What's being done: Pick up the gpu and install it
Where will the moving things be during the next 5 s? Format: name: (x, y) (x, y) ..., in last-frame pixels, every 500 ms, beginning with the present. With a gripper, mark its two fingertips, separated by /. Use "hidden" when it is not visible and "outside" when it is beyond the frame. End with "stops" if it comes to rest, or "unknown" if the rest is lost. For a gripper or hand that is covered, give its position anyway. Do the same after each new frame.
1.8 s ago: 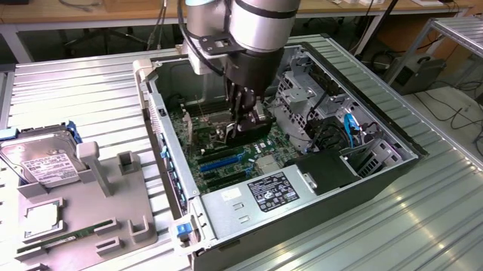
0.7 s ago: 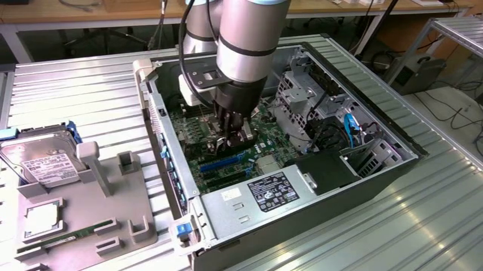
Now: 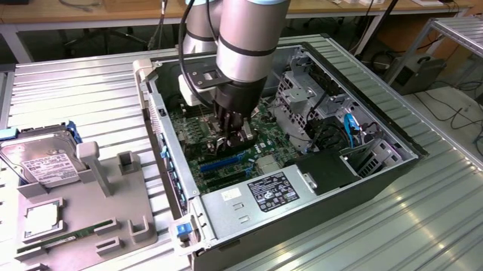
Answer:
gripper: (262, 140)/(265, 146) (262, 141)/(265, 147) (263, 142)/(266, 148) (263, 143)/(265, 149) (261, 145)/(264, 151) (260, 147)/(263, 153) stops

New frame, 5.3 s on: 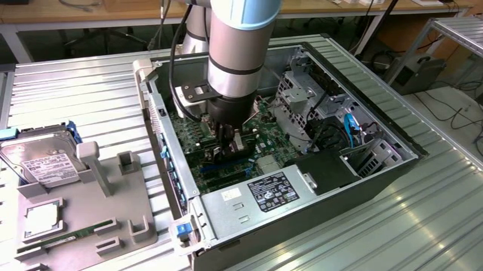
gripper: (258, 148)/(260, 154) (257, 147)/(259, 153) (257, 147)/(259, 153) (257, 147)/(259, 153) (257, 148)/(259, 154) (257, 148)/(259, 155) (257, 141)/(262, 152) (258, 135)/(263, 146) (258, 140)/(259, 141) stops

